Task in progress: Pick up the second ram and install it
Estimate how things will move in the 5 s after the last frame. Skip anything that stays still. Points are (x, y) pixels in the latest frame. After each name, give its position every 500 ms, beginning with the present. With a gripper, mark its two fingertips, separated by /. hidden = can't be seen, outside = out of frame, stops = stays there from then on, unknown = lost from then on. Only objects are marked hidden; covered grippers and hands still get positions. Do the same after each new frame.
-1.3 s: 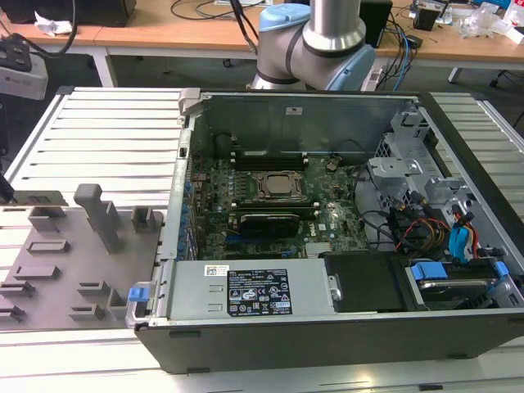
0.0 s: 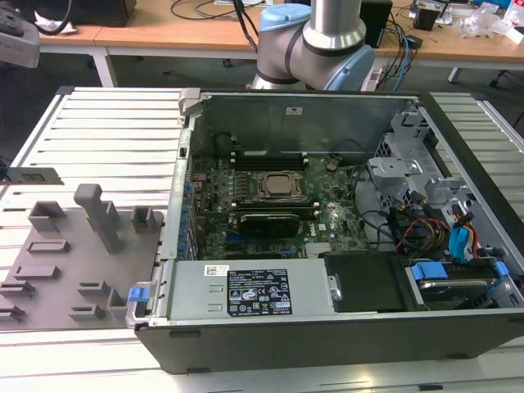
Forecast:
green RAM stick with white label: (1, 175) (1, 166) (0, 157) (0, 147) (15, 147) (30, 147) (45, 147) (63, 146) (82, 146) (102, 145) (122, 144)
black robot gripper: (0, 179)/(0, 174) (0, 169)/(0, 164) (0, 159)/(0, 154) (0, 150)/(0, 145) (14, 150)/(15, 145) (28, 150)/(30, 145) (43, 150)/(45, 145) (60, 149)/(63, 145) (80, 149)/(82, 144) (100, 148)/(102, 143) (120, 148)/(122, 143)

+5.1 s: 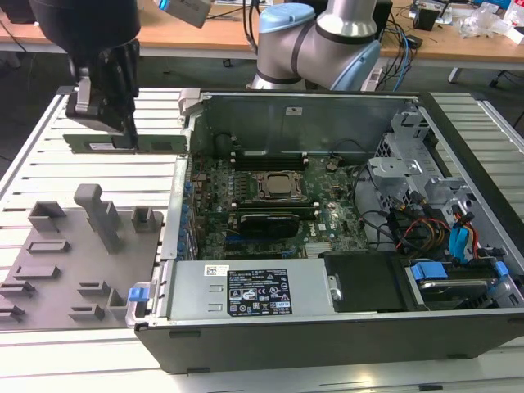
green RAM stick with white label: (126, 144) (149, 143) (172, 141) (194, 140) (218, 138) (242, 135) (266, 133) (291, 130) (305, 128) stops
black robot gripper: (124, 147)/(126, 142) (147, 146)/(149, 141) (170, 144)/(171, 139) (193, 143)/(194, 138) (216, 141)/(217, 136) (241, 138)/(242, 133) (266, 136)/(267, 131) (291, 133)/(291, 128) (306, 132)/(306, 127) stops

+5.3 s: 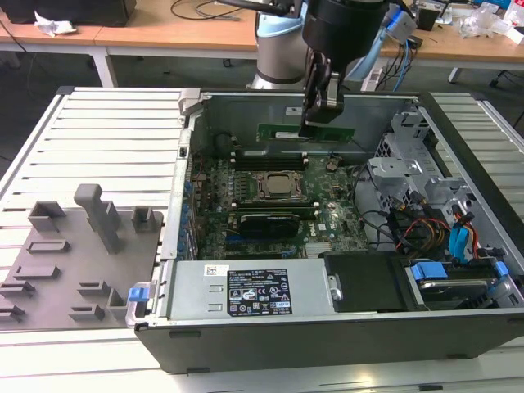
green RAM stick with white label: (305, 133) (307, 137) (308, 140) (309, 143) (312, 147) (313, 149) (313, 149) (312, 148) (311, 149) (309, 149) (308, 154)
black robot gripper: (306, 136)/(306, 131) (308, 139)/(308, 134) (309, 143)/(309, 138) (310, 146)/(310, 141) (312, 150)/(312, 145) (314, 152)/(314, 147) (314, 152)/(314, 147) (312, 152)/(312, 147) (311, 152)/(311, 147) (310, 152)/(310, 147) (309, 157)/(309, 152)

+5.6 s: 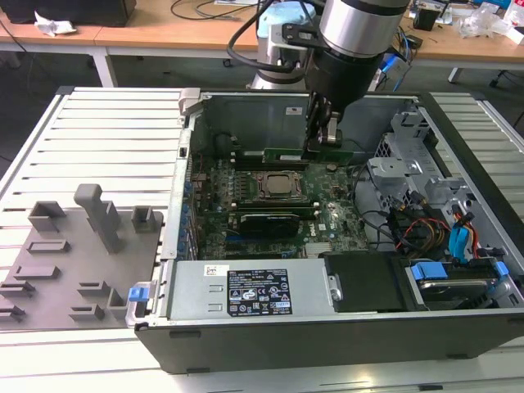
green RAM stick with white label: (308, 156) (307, 159) (307, 161) (306, 162) (306, 164) (306, 165) (305, 167) (305, 168) (305, 170) (305, 172) (304, 174)
black robot gripper: (308, 159)/(308, 154) (307, 161)/(307, 156) (307, 163)/(307, 158) (307, 165)/(307, 160) (307, 166)/(307, 161) (306, 168)/(306, 163) (306, 169)/(306, 164) (305, 171)/(305, 166) (305, 172)/(305, 167) (305, 174)/(305, 169) (304, 177)/(304, 172)

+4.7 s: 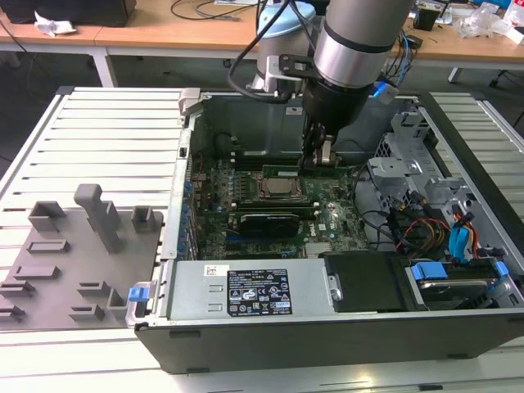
green RAM stick with white label: (305, 173) (304, 175) (302, 178) (296, 182) (291, 185) (289, 187) (289, 188) (287, 189) (284, 191) (282, 194) (279, 197)
black robot gripper: (305, 175)/(305, 170) (304, 178)/(304, 173) (302, 181)/(302, 176) (296, 184)/(296, 179) (291, 188)/(291, 183) (289, 189)/(289, 184) (289, 190)/(289, 185) (286, 191)/(286, 187) (284, 193)/(284, 188) (281, 196)/(281, 191) (278, 199)/(278, 194)

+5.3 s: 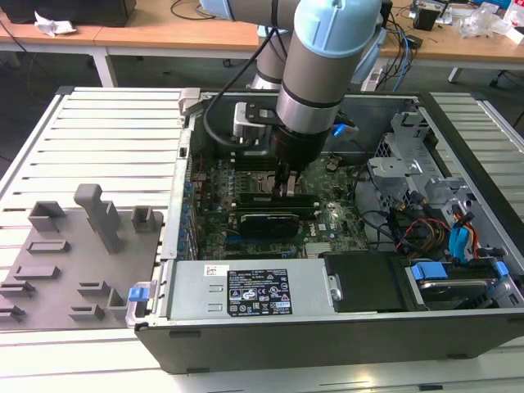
black robot gripper: (277, 201)/(277, 196) (276, 201)/(276, 197) (276, 203)/(276, 198) (276, 203)/(276, 198) (276, 204)/(276, 198) (276, 206)/(276, 197) (277, 200)/(277, 191) (278, 193)/(278, 184) (279, 189)/(279, 180) (281, 184)/(281, 175) (282, 179)/(282, 170)

